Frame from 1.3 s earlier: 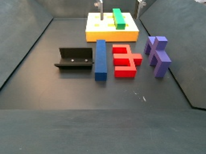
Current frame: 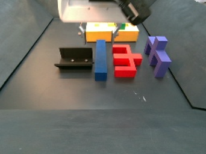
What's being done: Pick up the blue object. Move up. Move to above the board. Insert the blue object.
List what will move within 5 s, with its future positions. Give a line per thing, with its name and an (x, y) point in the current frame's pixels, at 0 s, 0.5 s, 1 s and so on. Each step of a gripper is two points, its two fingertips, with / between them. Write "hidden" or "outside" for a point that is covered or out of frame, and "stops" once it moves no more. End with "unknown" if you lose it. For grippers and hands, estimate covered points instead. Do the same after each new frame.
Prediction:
blue rectangular bar: (101, 59) (101, 59) (101, 59) (100, 59) (99, 59) (98, 59) (98, 59) (98, 60) (98, 51) (97, 15) hidden
gripper: (85, 43)/(110, 43) (83, 49)/(106, 49) (84, 54)/(106, 54) (85, 56)/(107, 56) (86, 57)/(108, 57) (92, 56)/(102, 56) (93, 55)/(103, 55) (93, 56)/(103, 56) (92, 46)/(102, 46) (90, 11)/(103, 11) outside

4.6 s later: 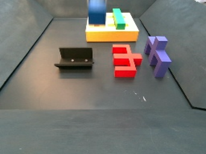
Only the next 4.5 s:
blue rectangular bar: (97, 6) hidden hidden hidden hidden hidden (99, 3) (101, 9) (103, 15) (104, 19)
gripper: (89, 0)/(103, 0) outside outside outside outside outside (96, 2)/(104, 2) (97, 12)/(104, 13) (97, 16)/(105, 17) (99, 17)/(107, 17)

